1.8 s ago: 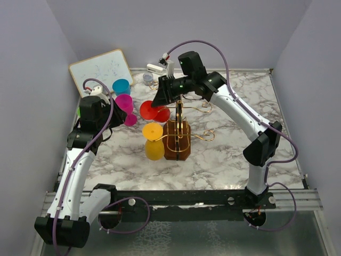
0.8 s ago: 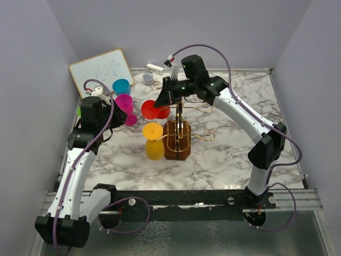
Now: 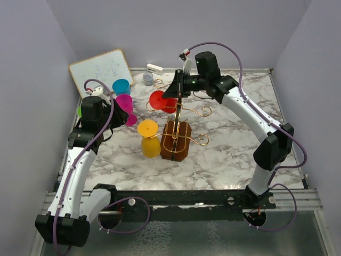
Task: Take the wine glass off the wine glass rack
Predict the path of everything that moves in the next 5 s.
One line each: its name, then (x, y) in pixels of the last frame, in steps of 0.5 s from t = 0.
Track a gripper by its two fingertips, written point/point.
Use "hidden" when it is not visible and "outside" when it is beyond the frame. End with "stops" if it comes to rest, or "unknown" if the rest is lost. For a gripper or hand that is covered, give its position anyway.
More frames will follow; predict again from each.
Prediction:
red wine glass: (165, 103) (163, 99) (159, 89) (155, 78) (156, 75) (162, 84) (164, 90) (158, 97) (152, 102) (151, 104) (151, 108)
robot's left gripper: (122, 116)/(128, 114) (123, 116)/(128, 114) (122, 117)/(129, 115) (121, 117)/(128, 115) (117, 112)/(128, 108) (125, 83)/(137, 80) (130, 86)/(139, 84) (129, 91)/(138, 89) (130, 103)/(140, 100) (130, 106)/(140, 102) (133, 108)/(139, 105)
robot's right gripper: (162, 97)/(163, 97) (160, 92)/(160, 92) (151, 89)/(151, 89) (147, 80)/(147, 80) (162, 91)/(162, 90) (171, 107)/(172, 106) (177, 109)/(177, 109) (174, 114)/(174, 114) (169, 118)/(169, 118) (169, 121)/(168, 121) (170, 122)/(169, 122)

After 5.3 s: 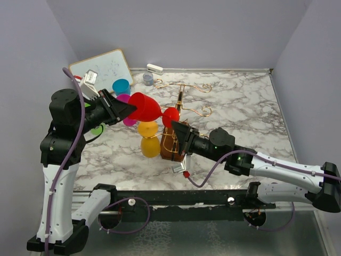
red wine glass: (150, 109) (123, 97) (113, 103) (112, 126) (114, 127) (114, 123) stops
robot's left gripper: (135, 107)/(136, 107) (110, 98)/(110, 98) (97, 103)/(98, 103) (100, 126)/(100, 125) (101, 125)/(102, 124) (102, 121)/(103, 120) (100, 122)/(105, 120) (96, 106)/(103, 103) (105, 107)/(111, 105) stops
robot's right gripper: (171, 122)/(170, 122) (173, 118)/(171, 117) (165, 90)/(167, 85) (156, 52)/(164, 45) (153, 82)/(159, 77) (156, 90)/(162, 85) (151, 108)/(155, 103) (153, 119)/(156, 115) (151, 122)/(155, 119) (150, 126)/(154, 123) (148, 128)/(151, 126)

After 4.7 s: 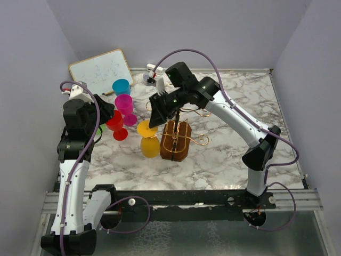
yellow wine glass: (150, 141) (145, 142) (148, 140) (151, 136) (154, 131) (158, 125) (154, 118) (141, 110) (137, 92) (158, 85) (165, 86)
robot's left gripper: (106, 107)/(113, 105) (107, 107)/(113, 105) (107, 108)/(113, 105) (107, 110)/(114, 107) (108, 110)/(114, 108) (108, 110)/(114, 108) (108, 110)/(114, 108) (107, 111)/(114, 107) (106, 112)/(113, 108) (107, 95)/(115, 91) (124, 74)/(130, 72)
robot's right gripper: (149, 127)/(153, 124) (147, 129)/(150, 126) (144, 128)/(146, 126) (143, 134)/(145, 132) (145, 133)/(145, 132) (150, 130)/(150, 130) (145, 116)/(145, 116) (136, 113)/(137, 112) (133, 102)/(133, 102) (164, 106)/(164, 105) (170, 114)/(170, 113)

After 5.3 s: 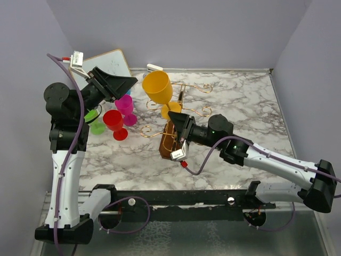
yellow wine glass: (160, 93) (154, 100) (150, 101) (137, 107) (115, 118) (101, 130) (104, 138) (111, 137) (116, 138) stops
robot's left gripper: (131, 78)/(135, 77) (135, 89)/(140, 87) (137, 95)/(140, 94) (123, 93)/(123, 93) (78, 103)/(78, 103) (81, 128)/(82, 128) (91, 136)/(91, 136) (99, 135)/(99, 135) (101, 134)/(106, 132) (99, 112)/(106, 109) (105, 67)/(113, 64)
robot's right gripper: (168, 113)/(168, 113) (164, 116)/(164, 116) (164, 117)/(163, 117) (166, 112)/(164, 110) (163, 97)/(164, 90) (171, 57)/(184, 49) (169, 63)/(181, 56) (176, 61)/(189, 53) (178, 63)/(191, 55) (177, 64)/(190, 55) (220, 43)/(230, 41)

